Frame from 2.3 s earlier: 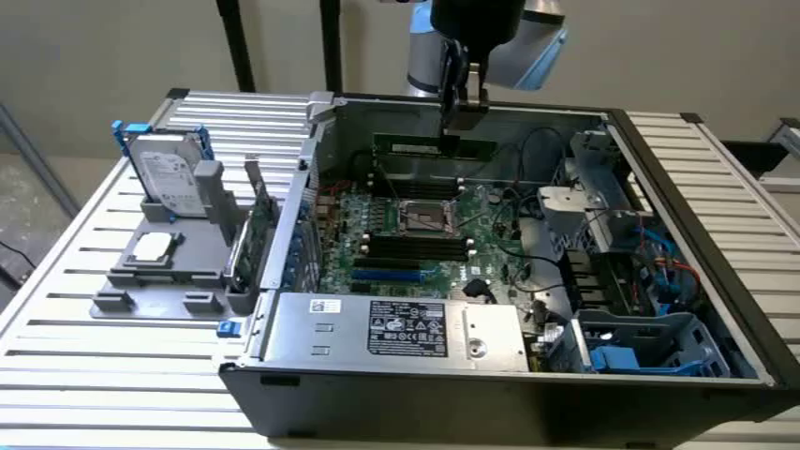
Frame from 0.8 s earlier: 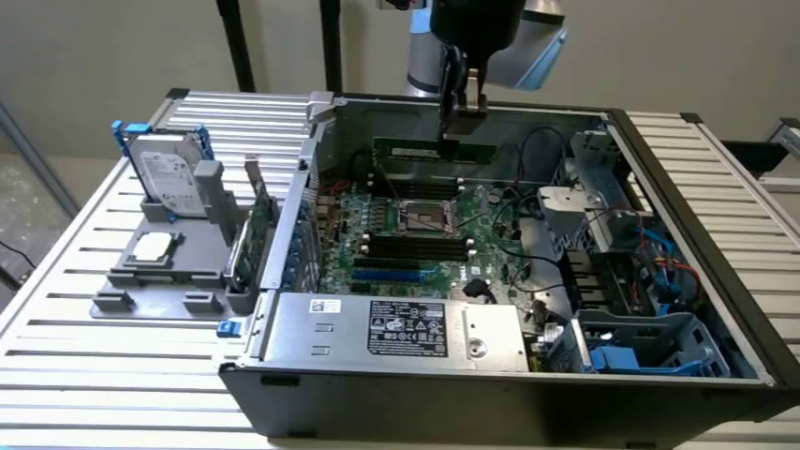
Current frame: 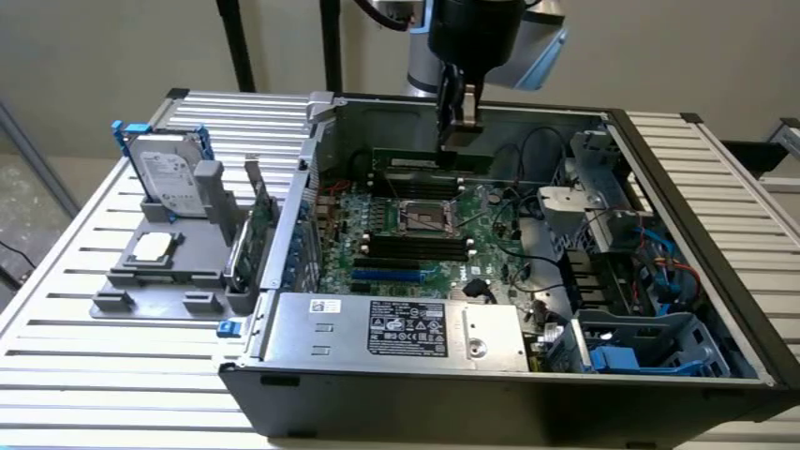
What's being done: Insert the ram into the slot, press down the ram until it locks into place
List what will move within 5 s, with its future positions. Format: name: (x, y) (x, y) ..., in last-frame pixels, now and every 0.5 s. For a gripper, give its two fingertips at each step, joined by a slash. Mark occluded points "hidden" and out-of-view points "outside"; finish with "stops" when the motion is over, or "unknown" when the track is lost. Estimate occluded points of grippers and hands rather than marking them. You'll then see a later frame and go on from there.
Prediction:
green RAM stick: (432, 161) (432, 168) (431, 174) (430, 179) (429, 185) (428, 191) (427, 197) (426, 203) (425, 209) (424, 214) (423, 220)
gripper: (444, 156)/(444, 158) (442, 163)/(443, 165) (441, 170)/(441, 172) (440, 176)/(440, 178) (439, 182)/(439, 184) (438, 188)/(438, 190) (436, 194)/(437, 196) (435, 200)/(436, 202) (434, 206)/(434, 208) (433, 212)/(434, 214) (432, 218)/(433, 220)

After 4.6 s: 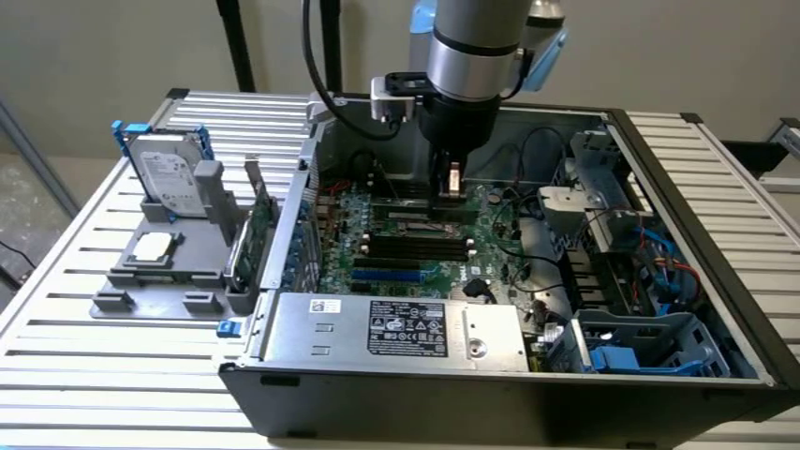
green RAM stick: (424, 215) (423, 221) (422, 227) (421, 232) (420, 238) stops
gripper: (433, 213)/(433, 215) (432, 219)/(432, 221) (431, 225)/(431, 227) (430, 230)/(430, 232) (429, 236)/(429, 238) (428, 239)/(429, 241) stops

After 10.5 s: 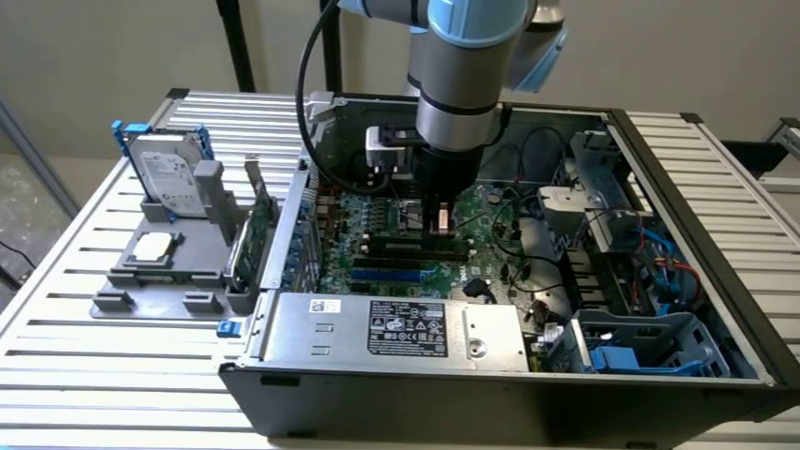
gripper: (425, 246)/(426, 248) (425, 247)/(425, 249) (425, 244)/(426, 251) (426, 234)/(427, 244) (425, 230)/(426, 239) (423, 232)/(423, 232) (423, 232)/(423, 232) (423, 232)/(423, 232) (423, 232)/(423, 232) (421, 235)/(421, 236) (420, 240)/(420, 240)

